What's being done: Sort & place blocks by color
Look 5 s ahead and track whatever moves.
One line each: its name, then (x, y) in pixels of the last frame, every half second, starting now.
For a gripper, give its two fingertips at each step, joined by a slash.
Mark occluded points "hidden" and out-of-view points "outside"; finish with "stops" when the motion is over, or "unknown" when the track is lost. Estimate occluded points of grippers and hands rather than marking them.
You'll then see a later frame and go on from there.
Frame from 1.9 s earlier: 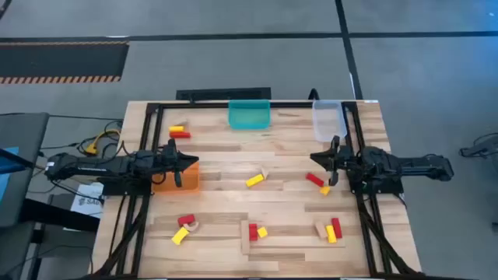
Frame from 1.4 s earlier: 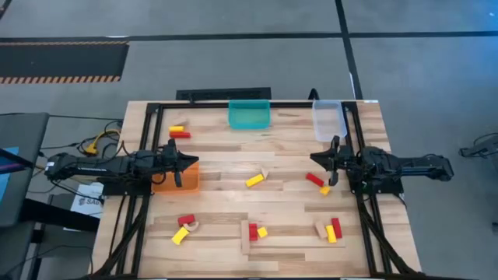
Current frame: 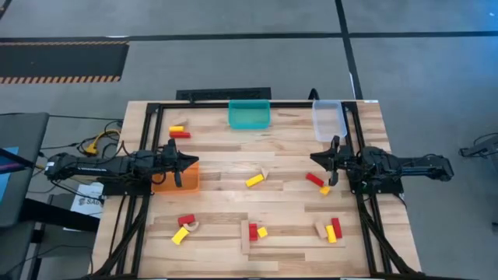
robot's left gripper: (199, 159)/(199, 159) (199, 158)/(199, 158) (188, 135)/(188, 135) (208, 125)/(209, 127) (199, 122)/(205, 135) (199, 126)/(206, 143) stops
robot's right gripper: (310, 157)/(310, 154) (310, 157)/(310, 154) (315, 148)/(316, 145) (305, 141)/(306, 138) (273, 151)/(277, 145) (264, 163)/(274, 156) (262, 171)/(272, 164) (260, 174)/(270, 167) (264, 172)/(268, 169) (253, 138)/(257, 136) (251, 108)/(255, 106)

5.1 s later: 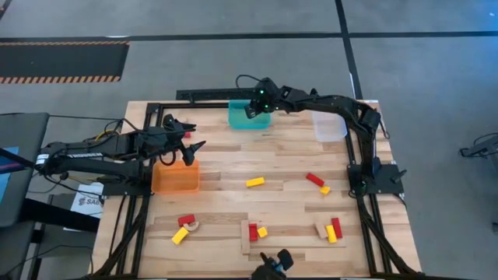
long red block: (180, 135) (180, 135) (180, 135) (180, 135) (180, 135) (180, 135) (180, 140) (180, 150) (180, 161) (178, 175) (178, 183)
robot's left gripper: (196, 126)/(205, 141) (196, 126)/(205, 140) (193, 128)/(203, 140) (183, 127)/(194, 136) (179, 125)/(183, 140) (187, 129)/(186, 142) (186, 134)/(186, 140) (191, 128)/(191, 129) (190, 157)/(190, 158) (184, 177)/(184, 179) (183, 177)/(183, 182)
robot's right gripper: (252, 108)/(257, 106) (252, 109)/(259, 105) (250, 108)/(258, 104) (270, 128)/(276, 121) (277, 151)/(282, 142) (278, 154)/(283, 144) (278, 155)/(283, 145) (279, 155)/(284, 145) (282, 157)/(287, 146) (279, 155)/(284, 145) (284, 158)/(289, 147)

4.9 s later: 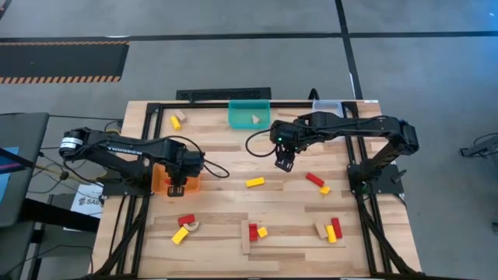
yellow triangle block: (324, 190) (324, 190) hidden hidden hidden hidden hidden hidden hidden (325, 121) hidden
robot's left gripper: (183, 179)/(183, 183) (189, 166)/(190, 177) (213, 142)/(215, 157) (213, 141)/(216, 156) (213, 141)/(216, 156) (212, 141)/(215, 156) stops
robot's right gripper: (281, 156)/(286, 146) (299, 170)/(304, 160) (324, 187)/(332, 178) (324, 195)/(333, 184) (323, 198)/(329, 187) (323, 188)/(326, 183) (315, 149)/(319, 145) (315, 127)/(319, 124) (319, 116)/(324, 114) (325, 119)/(335, 116) (321, 124)/(334, 120)

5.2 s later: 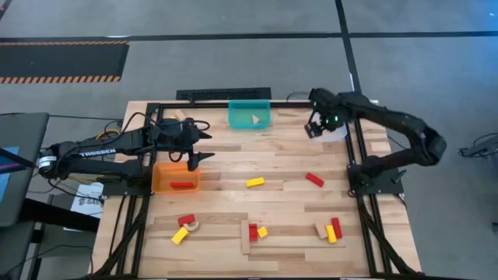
wooden rectangular block: (320, 229) (320, 229) (320, 229) (320, 229) (320, 229) (317, 226) hidden (260, 106) (258, 110) (259, 116) (259, 117)
robot's left gripper: (212, 138)/(214, 154) (213, 137)/(213, 153) (212, 133)/(213, 149) (213, 133)/(214, 148) (212, 134)/(213, 149) (212, 133)/(213, 149) (212, 134)/(213, 148) (209, 130)/(214, 142) (208, 129)/(214, 140) (207, 132)/(212, 143) (206, 145)/(209, 158)
robot's right gripper: (315, 133)/(327, 129) (311, 182)/(321, 174) (316, 221)/(329, 213) (315, 227)/(327, 218) (313, 231)/(325, 224) (302, 218)/(306, 216) (265, 139)/(268, 136) (257, 95)/(261, 94) (253, 97)/(260, 93) (259, 112)/(266, 105) (269, 161)/(271, 149)

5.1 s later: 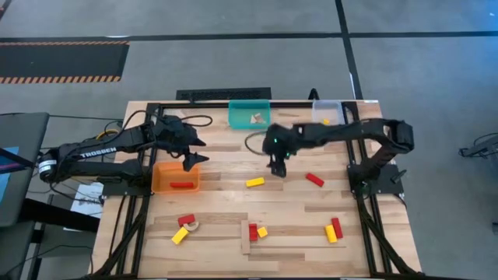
long yellow block: (255, 182) (255, 182) (255, 182) (270, 164) (285, 146) (303, 129) (326, 117) hidden hidden hidden hidden
robot's left gripper: (206, 146)/(209, 159) (207, 149)/(209, 162) (207, 153)/(209, 167) (206, 154)/(208, 168) (207, 153)/(208, 167) (203, 145)/(209, 157) (203, 142)/(210, 154) (202, 138)/(209, 149) (206, 154)/(206, 168) (204, 207)/(200, 224) (199, 221)/(199, 239)
robot's right gripper: (267, 168)/(268, 156) (260, 188)/(258, 176) (256, 188)/(254, 175) (256, 187)/(257, 180) (272, 164)/(273, 160) (310, 123)/(313, 120) (324, 118)/(331, 116) (319, 112)/(330, 109) (305, 113)/(314, 109) (295, 131)/(302, 123) (292, 141)/(298, 131)

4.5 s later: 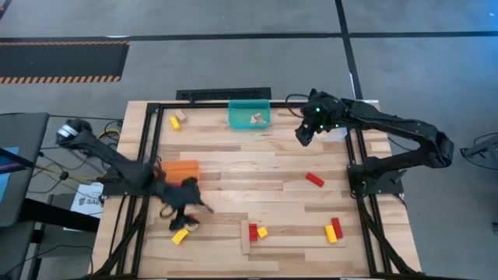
yellow arch block: (180, 236) (180, 236) (180, 236) (180, 236) (184, 234) (201, 226) (215, 200) (230, 174) (242, 153) stops
robot's left gripper: (204, 207)/(200, 224) (199, 221)/(199, 239) (176, 229)/(182, 245) (174, 231)/(182, 245) (179, 232)/(182, 236) (198, 222)/(199, 227) (225, 172)/(225, 177) (243, 155)/(244, 161) (244, 154)/(244, 159) (244, 152)/(245, 157) (241, 145)/(245, 157)
robot's right gripper: (295, 131)/(302, 123) (292, 141)/(298, 131) (289, 146)/(296, 138) (287, 146)/(294, 138) (287, 146)/(294, 138) (287, 146)/(294, 138) (286, 153)/(290, 143) (255, 156)/(253, 142) (246, 159)/(244, 143) (246, 157)/(244, 145) (247, 151)/(246, 145)

